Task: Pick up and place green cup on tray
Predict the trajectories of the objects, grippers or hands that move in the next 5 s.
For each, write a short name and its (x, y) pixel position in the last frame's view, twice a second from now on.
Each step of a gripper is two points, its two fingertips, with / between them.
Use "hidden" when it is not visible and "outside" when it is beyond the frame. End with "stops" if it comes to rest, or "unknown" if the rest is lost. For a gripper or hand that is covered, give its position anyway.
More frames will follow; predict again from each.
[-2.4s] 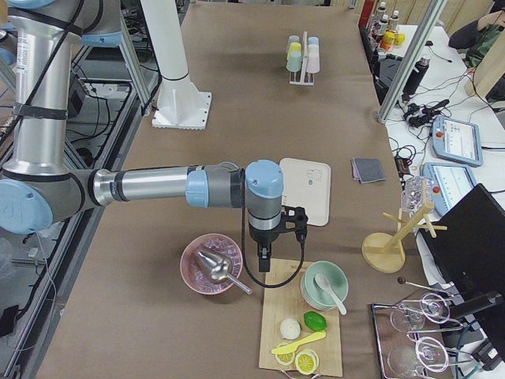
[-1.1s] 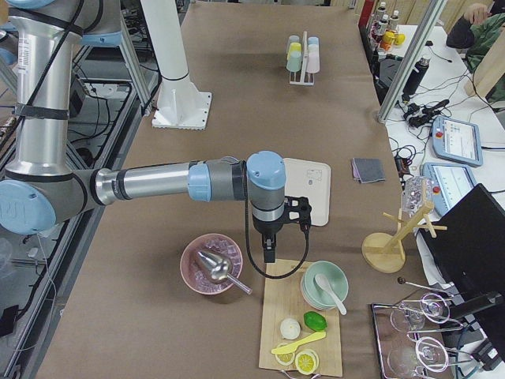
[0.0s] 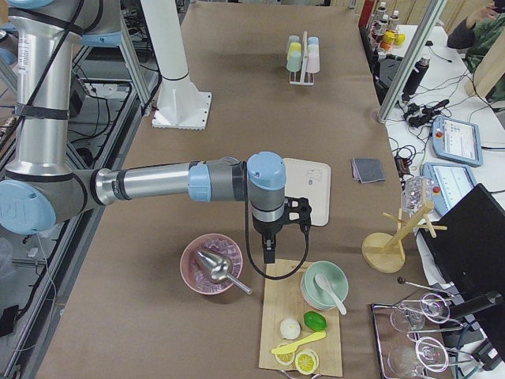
robot's left gripper: outside/(277, 4) outside/(276, 5) outside/(280, 5) outside/(289, 3) outside/(288, 4) outside/(288, 6) (294, 6)/(289, 15) (293, 16)/(284, 26) (294, 23)/(280, 32) (290, 29)/(274, 35) (287, 41)/(271, 42)
robot's right gripper: (269, 233)/(270, 261) (269, 232)/(271, 260) (270, 230)/(271, 258) (281, 210)/(281, 237) (285, 194)/(283, 219) (289, 207)/(292, 230) (300, 203)/(303, 226) (302, 204)/(305, 225) (305, 206)/(307, 227) (301, 207)/(304, 227) (299, 210)/(301, 229)

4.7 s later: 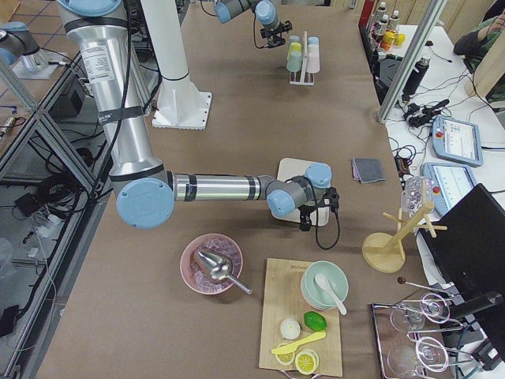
cream rectangular tray: (302, 191) (302, 191) (302, 191) (302, 191) (296, 190) (298, 178) (303, 160) (309, 143) (305, 133) (300, 123) (295, 114)
robot's left gripper: (286, 33)/(270, 38) (287, 46)/(272, 45) (292, 53)/(278, 48) (292, 56)/(280, 51) (292, 56)/(279, 51) (291, 60)/(279, 55) (292, 65)/(280, 59) (294, 66)/(282, 59) (297, 65)/(286, 58) (299, 62)/(288, 56) (298, 61)/(288, 56)
robot's right gripper: (300, 208)/(302, 228) (299, 211)/(301, 228) (298, 215)/(300, 228) (298, 217)/(299, 226) (298, 222)/(298, 223) (304, 214)/(305, 215) (313, 195)/(313, 196) (315, 170)/(316, 171) (309, 149)/(309, 149) (301, 138)/(301, 139) (295, 134)/(295, 135)

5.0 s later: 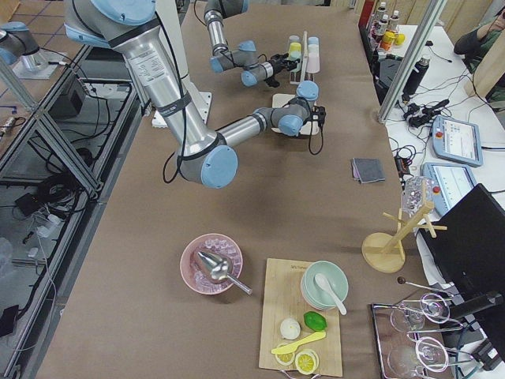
green cup: (294, 62) (293, 60) (293, 59) (293, 58) (290, 52) (287, 45) (288, 50) (292, 63) (295, 76) (304, 89) (302, 95)
robot's left gripper: (298, 61)/(288, 56) (298, 61)/(288, 56) (298, 60)/(290, 56) (298, 57)/(289, 52) (297, 49)/(288, 45) (293, 41)/(283, 38) (285, 40)/(274, 45) (280, 54)/(273, 66) (292, 73)/(289, 85) (300, 90)/(300, 99) (299, 95)/(300, 103)
robot's right gripper: (295, 134)/(295, 135) (291, 135)/(291, 136) (291, 132)/(291, 141) (307, 133)/(306, 150) (324, 150)/(324, 169) (321, 175)/(320, 196) (301, 208)/(301, 232) (287, 236)/(289, 262) (276, 249)/(276, 277) (270, 241)/(269, 269) (267, 240)/(265, 268)

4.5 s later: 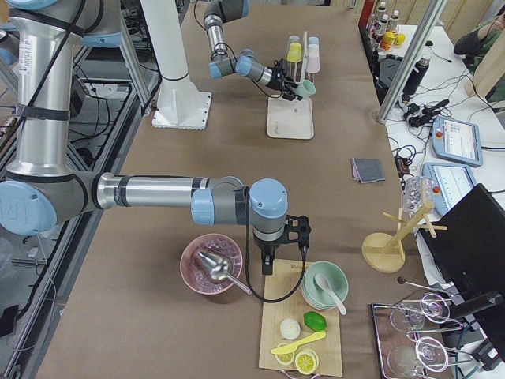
green cup: (305, 90) (302, 95) (299, 100) (300, 103) (299, 105) (298, 106) (295, 107) (291, 109) stops
robot's left gripper: (300, 91)/(301, 100) (298, 95)/(299, 104) (296, 101)/(295, 110) (297, 103)/(297, 112) (296, 106)/(296, 115) (295, 108)/(295, 116) (292, 110)/(292, 118) (289, 111)/(289, 119) (288, 108)/(287, 118) (288, 101)/(287, 111) (288, 95)/(286, 105)
robot's right gripper: (269, 240)/(268, 269) (267, 240)/(265, 268) (263, 243)/(261, 272) (259, 246)/(256, 274) (259, 246)/(256, 275) (258, 248)/(255, 276) (261, 246)/(258, 275) stops

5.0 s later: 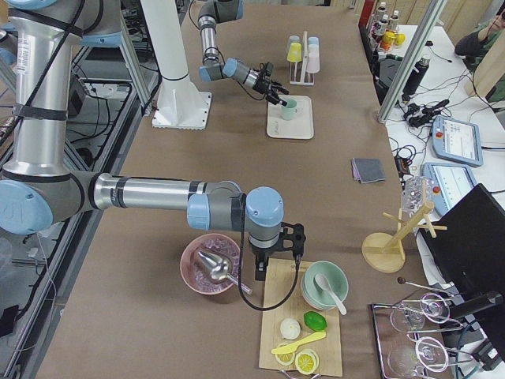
robot's left gripper: (288, 95)/(286, 106) (297, 87)/(292, 98) (318, 71)/(312, 82) (326, 42)/(320, 53) (318, 20)/(315, 29) (299, 9)/(299, 16) (285, 1)/(285, 8) outside/(281, 5) outside/(277, 4) stops
robot's right gripper: (264, 246)/(262, 274) (265, 245)/(263, 273) (263, 250)/(261, 279) (265, 251)/(262, 280) (261, 255)/(258, 283) (260, 256)/(256, 285) (269, 250)/(266, 279) (284, 237)/(280, 263) stops

